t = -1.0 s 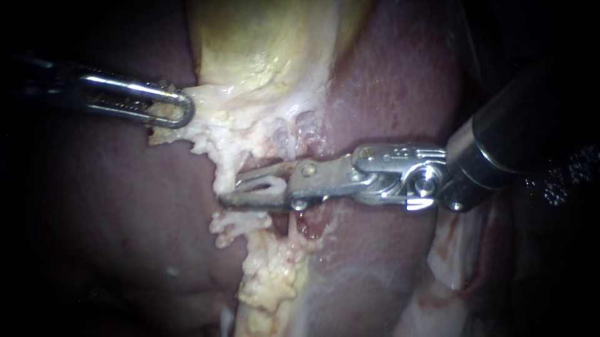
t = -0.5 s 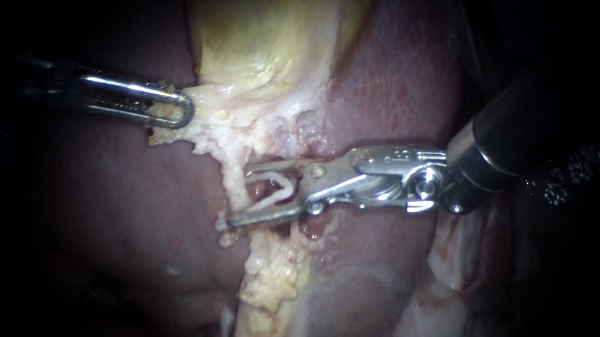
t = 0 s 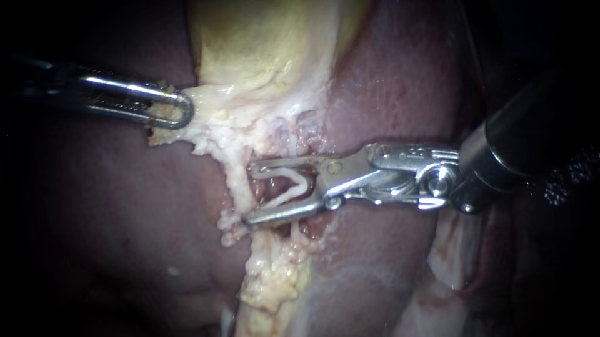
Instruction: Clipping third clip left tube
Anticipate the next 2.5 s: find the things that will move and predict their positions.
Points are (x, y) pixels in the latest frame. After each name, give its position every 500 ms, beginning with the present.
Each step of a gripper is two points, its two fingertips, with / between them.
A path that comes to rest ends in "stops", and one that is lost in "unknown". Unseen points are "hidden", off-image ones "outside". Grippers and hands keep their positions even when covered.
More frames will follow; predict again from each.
white surgical clip: (277, 192) (269, 193) (260, 194) (256, 191) (252, 188) (248, 185)
right gripper: (245, 220)/(250, 168) (236, 222)/(241, 171) (228, 223)/(231, 173) (222, 219)/(224, 172) (216, 214)/(218, 171) (211, 208)/(212, 169)

